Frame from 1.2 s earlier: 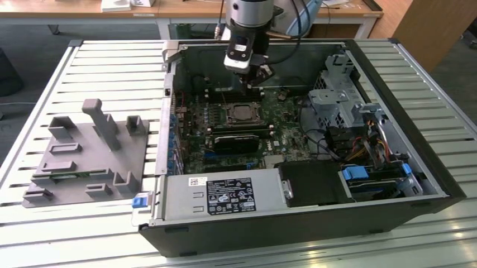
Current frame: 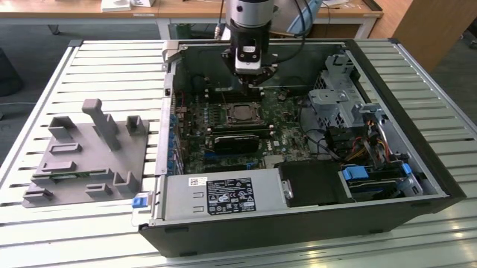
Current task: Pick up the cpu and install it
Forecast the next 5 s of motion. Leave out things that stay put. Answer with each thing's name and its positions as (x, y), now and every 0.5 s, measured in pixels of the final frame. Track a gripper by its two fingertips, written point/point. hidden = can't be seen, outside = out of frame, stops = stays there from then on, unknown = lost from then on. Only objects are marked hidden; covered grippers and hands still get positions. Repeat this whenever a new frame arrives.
gripper: (247, 97)/(246, 97) (246, 97)/(246, 97) (246, 97)/(246, 97) (246, 97)/(246, 96) (246, 96)/(246, 96) (246, 96)/(246, 96) (246, 96)/(245, 96) (245, 96)/(245, 96) (245, 96)/(245, 96) (240, 96)/(240, 96) (235, 97)/(235, 97)

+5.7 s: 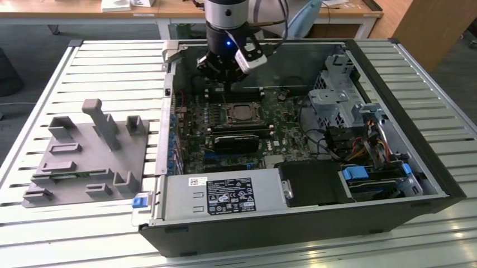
metal CPU socket lever: (224, 99) (224, 99) (224, 99) (224, 99) (224, 99) (224, 99) (224, 99) (225, 99) (228, 99) (231, 99) (234, 98)
gripper: (227, 97)/(227, 97) (223, 97)/(223, 97) (219, 98)/(219, 98) (216, 98)/(215, 98) (214, 98)/(214, 98) (214, 96)/(213, 96) (214, 94)/(214, 94) (218, 94)/(218, 94) (223, 93)/(223, 93) (227, 94)/(227, 94) (229, 94)/(229, 94)

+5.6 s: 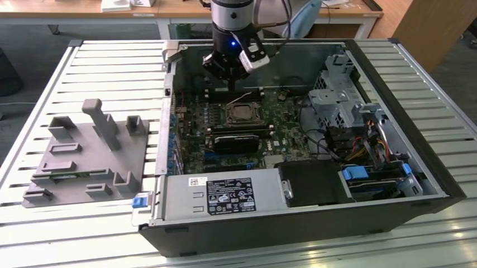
gripper: (231, 93)/(231, 93) (234, 95)/(234, 95) (236, 96)/(236, 96) (236, 97)/(236, 97) (238, 97)/(238, 97) (240, 98)/(240, 98) (241, 98)/(241, 98) (242, 98)/(241, 98) stops

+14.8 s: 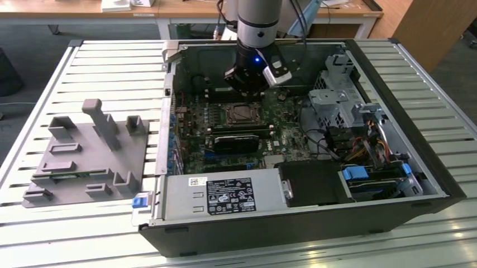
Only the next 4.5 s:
gripper: (248, 105)/(248, 105) (249, 102)/(248, 102) (249, 98)/(249, 98) (250, 102)/(250, 102) (251, 107)/(251, 107) (251, 109)/(251, 109) (251, 112)/(251, 112) (252, 114)/(251, 114) (251, 117)/(251, 117) (248, 118)/(248, 118)

